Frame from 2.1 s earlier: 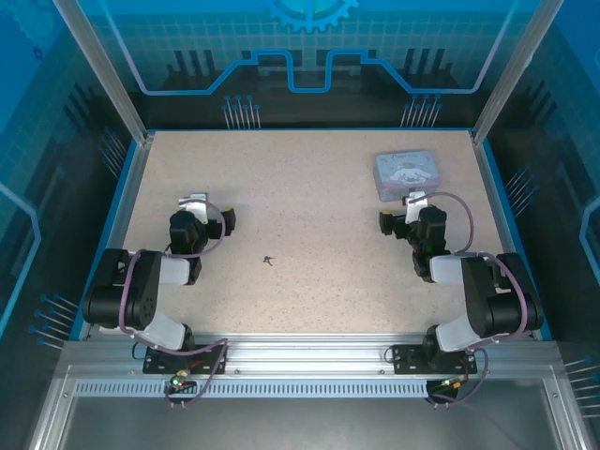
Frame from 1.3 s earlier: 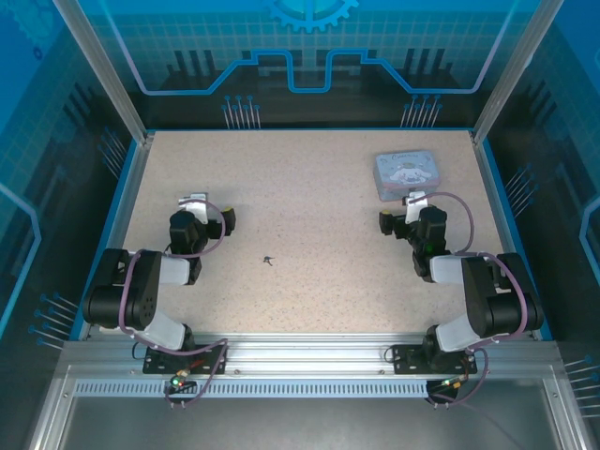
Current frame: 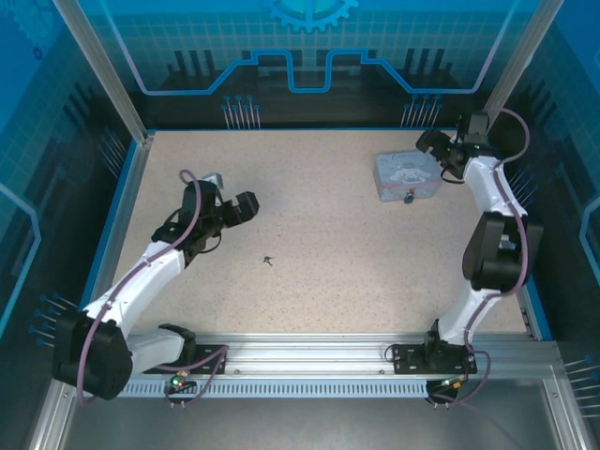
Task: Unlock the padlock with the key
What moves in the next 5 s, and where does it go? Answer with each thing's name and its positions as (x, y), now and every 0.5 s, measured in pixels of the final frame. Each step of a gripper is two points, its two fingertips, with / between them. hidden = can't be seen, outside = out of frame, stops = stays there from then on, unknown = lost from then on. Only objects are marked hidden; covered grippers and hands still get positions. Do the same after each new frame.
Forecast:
light blue tin box: (407, 175) (407, 175) (376, 196) (350, 213) (338, 220) (327, 221) (322, 222) stops
small padlock: (409, 197) (409, 197) (380, 218) (352, 237) (339, 244) (328, 246) (322, 247) stops
robot's left gripper: (223, 211)/(252, 201) (249, 210)/(278, 202) (254, 211)/(283, 202) (262, 218)/(290, 208) (277, 231)/(304, 221) (281, 224)/(308, 213) (281, 226)/(307, 216) (262, 219)/(291, 209) (230, 257)/(262, 249) (239, 269)/(265, 269) (251, 261)/(271, 264)
robot's right gripper: (423, 145)/(448, 163) (423, 146)/(439, 162) (388, 161)/(402, 172) (354, 194)/(377, 206) (360, 205)/(383, 216) (332, 213)/(355, 221) (330, 215)/(354, 224) (346, 205)/(377, 212) (345, 240)/(373, 245) (338, 246)/(365, 251) (342, 248)/(369, 253)

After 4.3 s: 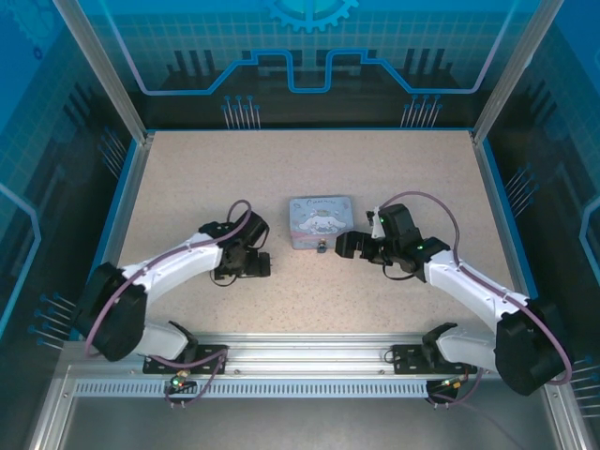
small keys on a ring: hidden hidden hidden hidden (268, 260) (267, 262) (267, 262) hidden hidden hidden (265, 272)
robot's left gripper: (230, 273)/(261, 271) (250, 259)/(272, 262) (253, 260)/(272, 264) (256, 258)/(270, 261) (260, 258)/(266, 259) (263, 259)/(264, 259) (263, 258)/(263, 258) (253, 271)/(278, 272) (248, 268)/(270, 268) (246, 270)/(266, 268) (243, 270)/(260, 268)

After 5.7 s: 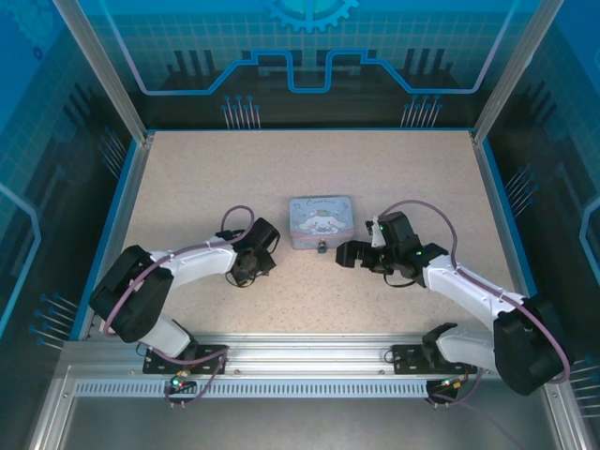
robot's left gripper: (247, 276)/(265, 266) (258, 281)/(269, 270) (255, 279)/(271, 263) (233, 252)/(254, 231) (207, 258)/(226, 232) (227, 273)/(242, 249) (242, 284)/(256, 263) (253, 278)/(263, 259) (258, 279)/(266, 264) (259, 280)/(266, 267) (260, 279)/(265, 269)
robot's right gripper: (338, 256)/(365, 261) (340, 256)/(366, 261) (338, 258)/(363, 261) (297, 258)/(317, 250) (267, 273)/(277, 264) (271, 265)/(288, 253) (299, 254)/(327, 242) (322, 248)/(350, 242) (330, 247)/(356, 244) (334, 247)/(360, 245) (335, 245)/(362, 243)

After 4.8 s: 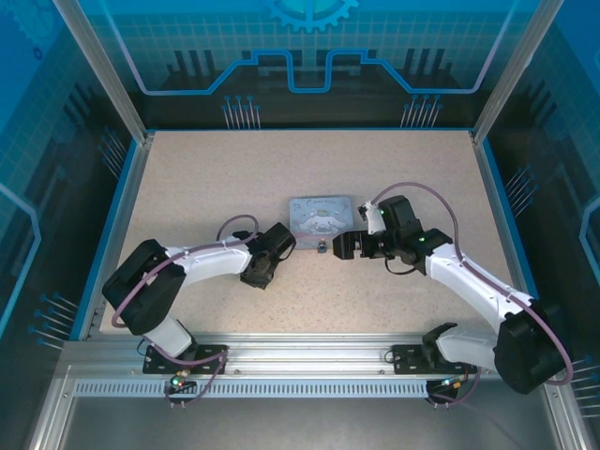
small keys on a ring: hidden hidden hidden hidden (305, 226) (330, 218) (334, 213) (335, 215) (335, 216) stops
robot's left gripper: (260, 279)/(266, 268) (260, 279)/(265, 270) (262, 275)/(262, 275) (278, 248)/(278, 247) (303, 223)/(303, 223) (325, 216)/(325, 216) (330, 211)/(330, 211) (330, 213)/(331, 213) (315, 217)/(333, 209) (313, 212)/(329, 197) (327, 218)/(336, 209)
robot's right gripper: (335, 246)/(361, 244) (338, 246)/(365, 243) (342, 245)/(369, 242) (347, 241)/(372, 245) (340, 224)/(353, 233) (340, 209)/(346, 216) (338, 209)/(342, 215) (335, 211)/(335, 211) (337, 208)/(337, 208) (339, 214)/(339, 215) (339, 219)/(340, 219)

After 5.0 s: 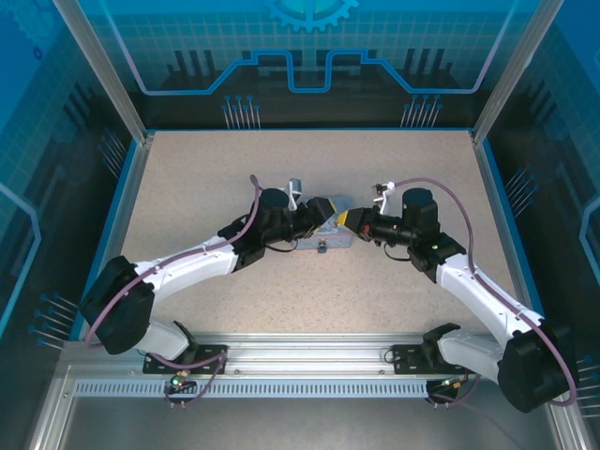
small keys on a ring: (337, 219) (337, 225) (339, 226) (341, 229) (342, 232) (342, 232) (341, 232) (341, 232) (340, 226) (344, 215) (342, 218)
robot's left gripper: (327, 218)/(335, 209) (329, 229)/(336, 224) (332, 230)/(340, 225) (340, 232)/(340, 232) (337, 238)/(337, 238) (337, 238)/(337, 238) (337, 237)/(337, 237) (338, 236)/(338, 236) (330, 237)/(339, 232) (301, 214)/(314, 210) (328, 213)/(337, 214)
robot's right gripper: (339, 219)/(340, 219) (340, 223)/(340, 223) (342, 222)/(342, 222) (344, 223)/(344, 223) (353, 219)/(358, 226) (354, 224)/(358, 230) (344, 226)/(347, 231) (342, 224)/(343, 226) (343, 222)/(343, 222) (349, 211)/(349, 212) (344, 215)/(344, 215)

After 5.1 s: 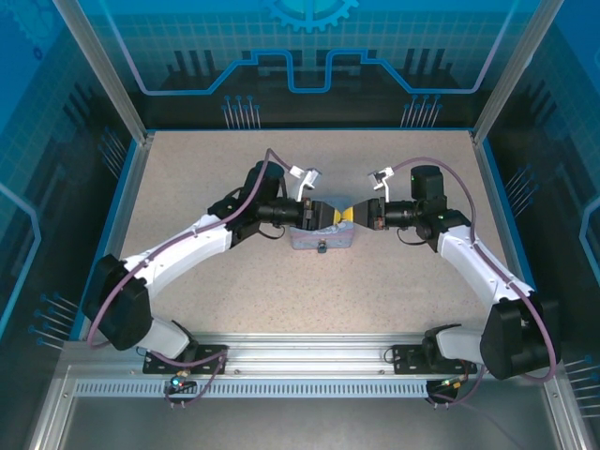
small keys on a ring: (341, 218) (340, 218) (342, 221) (332, 219) (334, 215) stops
robot's left gripper: (331, 217)/(339, 218) (337, 221)/(340, 221) (339, 222)/(339, 222) (326, 217)/(326, 217) (330, 211)/(330, 211) (328, 208)/(328, 208) (329, 208)/(329, 208) (329, 208)/(329, 208) (312, 208)/(320, 194) (321, 197)/(332, 185) (332, 203)/(338, 195)
robot's right gripper: (344, 215)/(344, 215) (343, 216)/(343, 216) (342, 214)/(343, 214) (347, 201)/(355, 211) (343, 201)/(347, 207) (339, 200)/(342, 205) (335, 202)/(336, 205) (334, 202)/(334, 203) (340, 203)/(340, 203) (337, 210)/(337, 210) (337, 210)/(337, 210)

